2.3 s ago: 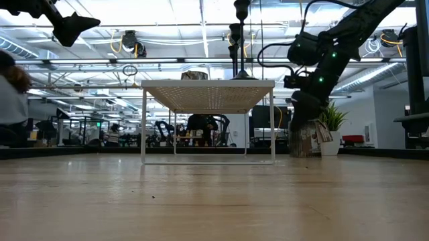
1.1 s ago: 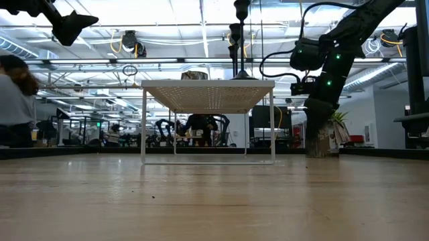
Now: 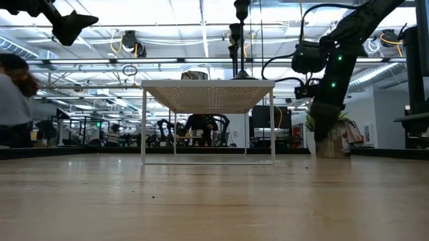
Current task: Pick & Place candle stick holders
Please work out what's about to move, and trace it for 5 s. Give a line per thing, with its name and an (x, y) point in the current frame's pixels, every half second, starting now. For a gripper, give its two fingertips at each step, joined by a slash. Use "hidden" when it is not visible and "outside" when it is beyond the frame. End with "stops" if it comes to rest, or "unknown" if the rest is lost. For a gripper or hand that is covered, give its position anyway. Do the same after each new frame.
birch log candle holder: (333, 139) (336, 139) (339, 139) (343, 139) (343, 139) (344, 139) (345, 139) (340, 139) stops
robot's left gripper: (98, 20)/outside (98, 20)/outside (98, 20)/outside (98, 21)/outside (98, 21)/outside (97, 21)/outside (97, 20)/outside (97, 17)/outside (95, 11)/outside stops
robot's right gripper: (320, 137)/(325, 130) (318, 136)/(321, 129) (321, 119)/(326, 114) (330, 114)/(335, 110) (332, 120)/(340, 116) (332, 121)/(340, 117) (334, 122)/(343, 116) (332, 122)/(341, 119) (329, 118)/(335, 121) (327, 107)/(332, 117) (326, 96)/(331, 104)

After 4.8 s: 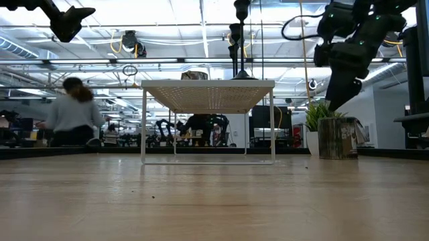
robot's right gripper: (326, 96)/(330, 108) (327, 92)/(330, 102) (327, 92)/(330, 103) (327, 100)/(334, 106) (328, 111)/(337, 114) (329, 112)/(337, 115) (331, 124)/(339, 126) (331, 126)/(339, 128) (331, 127)/(340, 126) (327, 132)/(336, 131) (329, 139)/(339, 137)

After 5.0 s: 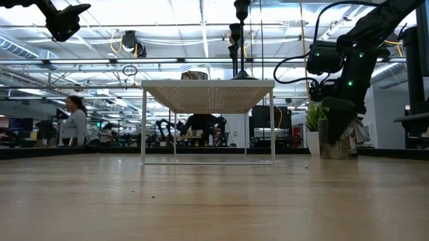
birch log candle holder: (338, 139) (337, 129) (339, 83) (339, 51) hidden hidden hidden hidden hidden hidden (181, 0)
robot's left gripper: (89, 6)/outside (95, 10)/outside outside outside outside outside outside outside outside outside (192, 6)/outside
robot's right gripper: (329, 139)/(339, 137) (328, 130)/(337, 131) (335, 86)/(341, 96) (336, 12)/(332, 50) outside outside outside outside outside outside outside

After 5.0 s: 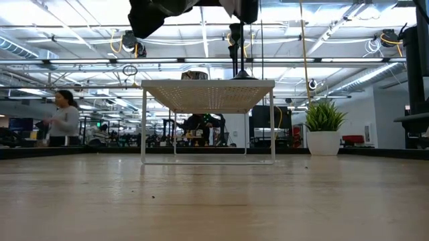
birch log candle holder: (181, 0) (181, 0) (181, 0) (181, 0) (180, 1) (180, 1) (178, 3) (175, 2) (167, 3) (155, 1) (165, 17)
robot's left gripper: (192, 6)/outside (193, 6)/outside (194, 11)/outside (193, 11)/outside (203, 23)/outside (207, 30)/outside (205, 28)/outside (203, 27)/outside (193, 24)/outside (175, 17)/outside (176, 37)/(193, 20)
robot's right gripper: outside outside/(195, 2) outside/(195, 3) outside/(195, 1) outside/(197, 5) outside/(195, 7) outside/(196, 10) outside outside outside outside

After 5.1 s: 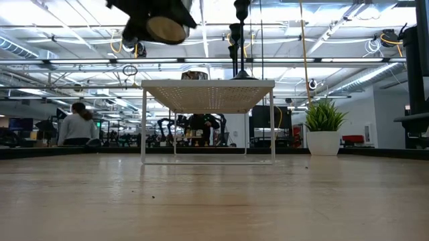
birch log candle holder: (168, 21) (173, 45) (186, 57) (191, 60) (190, 68) stops
robot's left gripper: (177, 40)/(195, 24) (178, 71)/(196, 59) (192, 81)/(209, 68) (197, 84)/(214, 71) (197, 88)/(215, 76) (199, 88)/(217, 75) (194, 79)/(213, 66) (191, 62)/(208, 46) (180, 0)/outside outside outside
robot's right gripper: outside outside (307, 7)/(307, 7) (301, 7)/(301, 7) (297, 3)/(297, 3) (296, 1)/(296, 1) outside outside outside (426, 22)/(426, 22) outside

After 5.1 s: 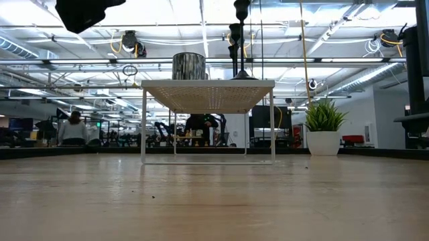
robot's left gripper: outside (132, 0)/outside outside outside outside outside outside outside stops

